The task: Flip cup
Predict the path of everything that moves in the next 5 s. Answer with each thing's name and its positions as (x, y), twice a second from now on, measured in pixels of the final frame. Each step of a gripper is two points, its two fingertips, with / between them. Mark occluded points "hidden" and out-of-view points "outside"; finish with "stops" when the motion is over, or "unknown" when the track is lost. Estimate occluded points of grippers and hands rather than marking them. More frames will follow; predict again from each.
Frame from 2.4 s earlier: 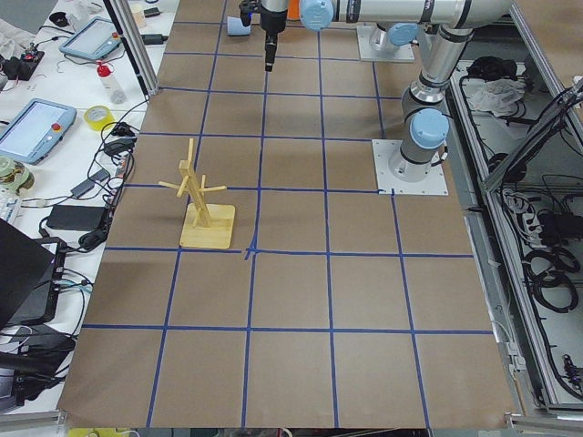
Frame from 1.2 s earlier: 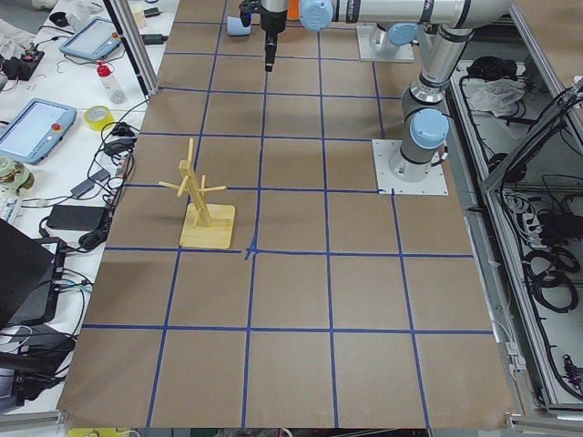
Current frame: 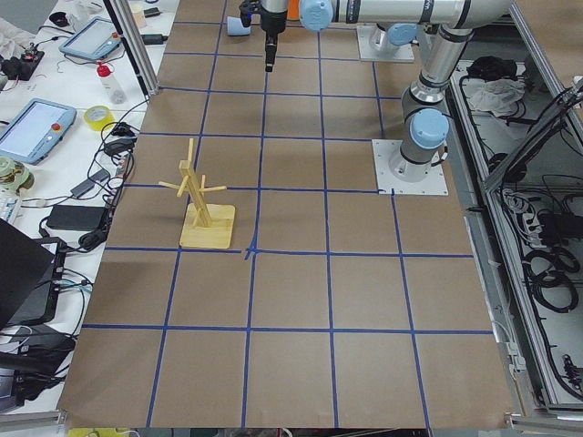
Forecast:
light blue cup: (239, 26) (239, 26) (239, 26) (239, 26) (239, 26) (236, 27) (233, 29) (234, 44) (238, 68) (247, 83) (253, 94)
robot's right gripper: outside outside outside (237, 20)/(236, 10) (236, 31)/(235, 21) (237, 34)/(236, 24) (233, 35)/(231, 26) (238, 53)/(228, 44) (247, 74)/(230, 69) (256, 88)/(239, 87) (261, 98)/(244, 98)

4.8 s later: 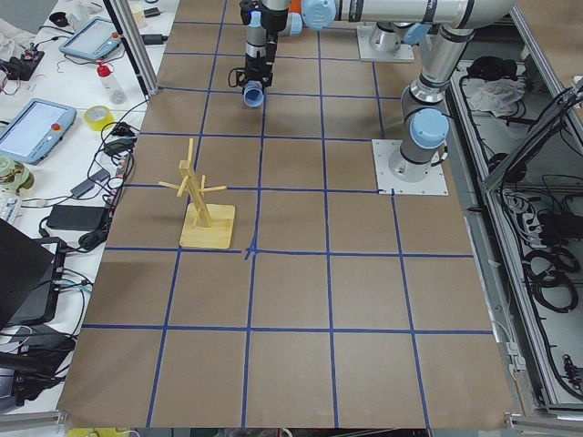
robot's left gripper: (268, 71)/(269, 54) (268, 71)/(269, 55) (268, 71)/(269, 54) (268, 72)/(269, 55) (265, 80)/(266, 59) (253, 93)/(251, 68) (253, 109)/(250, 85) (258, 103)/(253, 81) (252, 100)/(245, 79) (252, 100)/(246, 81) (250, 101)/(245, 84)
robot's right gripper: (261, 96)/(244, 95) (261, 101)/(244, 100) (262, 89)/(240, 86) (265, 55)/(243, 50) (274, 3)/outside outside outside outside outside outside outside

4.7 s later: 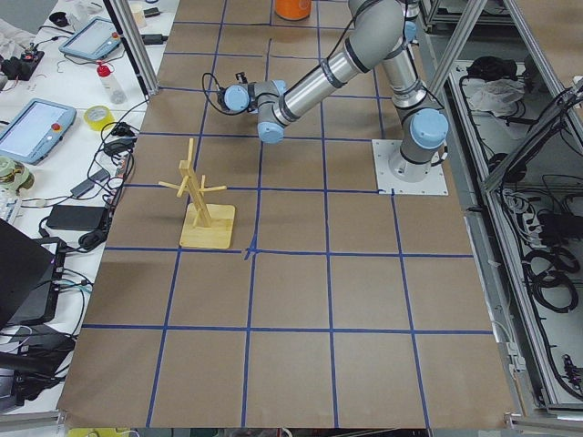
light blue cup: hidden hidden hidden hidden (222, 119) (209, 132) (201, 140) (202, 144) (208, 145) stops
robot's left gripper: (251, 101)/(245, 82) (248, 97)/(245, 87) (242, 87)/(241, 86) (231, 93)/(231, 91) (220, 112)/(221, 111) (207, 124)/(207, 123) (196, 130)/(197, 130) (203, 142)/(203, 141) (207, 137)/(207, 136) (211, 139)/(211, 135) (213, 140)/(215, 130)

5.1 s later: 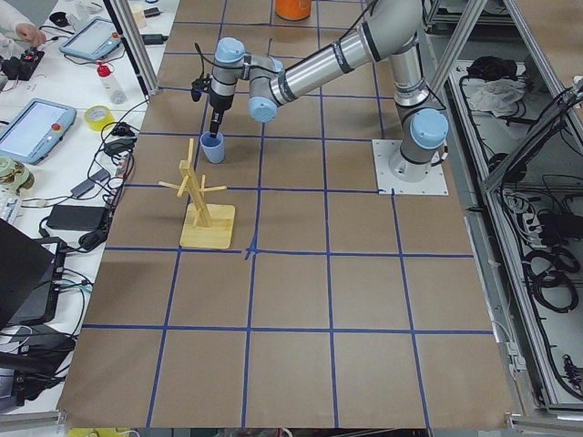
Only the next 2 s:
robot's left gripper: (213, 137)/(216, 126) (224, 111)/(228, 97) (250, 73)/(252, 57) stops

